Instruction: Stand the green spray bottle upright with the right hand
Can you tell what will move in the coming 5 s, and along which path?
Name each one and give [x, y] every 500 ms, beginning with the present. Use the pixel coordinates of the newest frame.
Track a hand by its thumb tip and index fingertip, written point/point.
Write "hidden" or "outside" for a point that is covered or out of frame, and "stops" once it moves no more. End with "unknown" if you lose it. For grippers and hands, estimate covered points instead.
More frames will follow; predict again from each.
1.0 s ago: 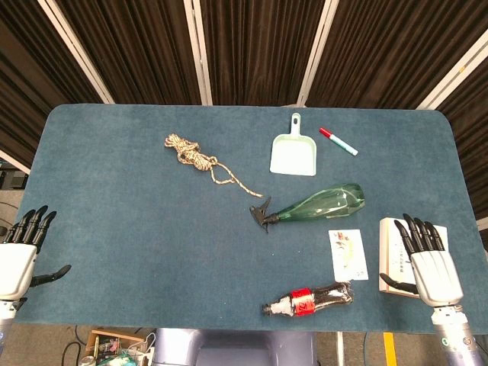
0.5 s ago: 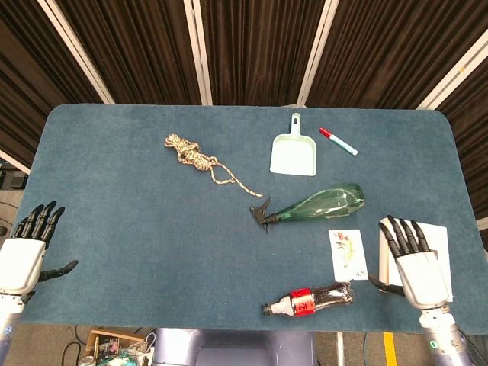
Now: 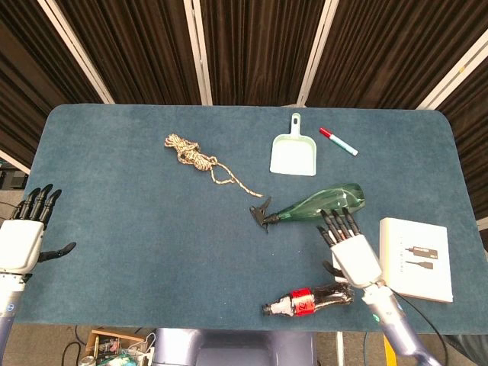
green spray bottle: [315, 207] [315, 207] [315, 207] [316, 208] [316, 209] [307, 205] [306, 195] [311, 197] [314, 203] [312, 211] [313, 214]
left hand: [75, 244]/[61, 191] [86, 246]/[77, 194] [87, 240]/[77, 189] [88, 238]/[77, 188] [88, 238]/[77, 188] [89, 240]/[78, 189] [91, 242]/[82, 191] stops
right hand: [323, 262]/[318, 226] [303, 243]/[296, 194] [303, 229]/[293, 183] [300, 224]/[291, 183] [296, 222]/[285, 178] [288, 218]/[280, 172] [289, 205]/[293, 152] [299, 197]/[313, 152] [304, 200]/[320, 156] [302, 208]/[320, 166] [303, 214]/[319, 170]

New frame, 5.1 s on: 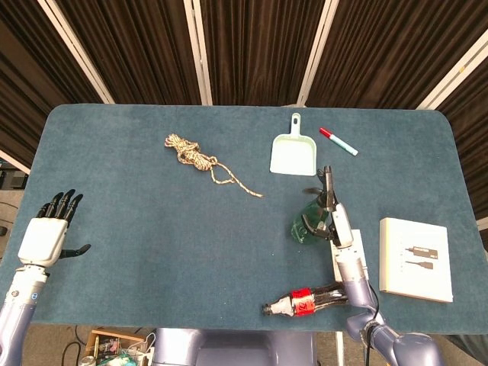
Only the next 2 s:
right hand: [303, 214]/[319, 170] [300, 231]/[321, 174] [317, 243]/[339, 181] [365, 246]/[387, 189] [408, 226]/[431, 180]

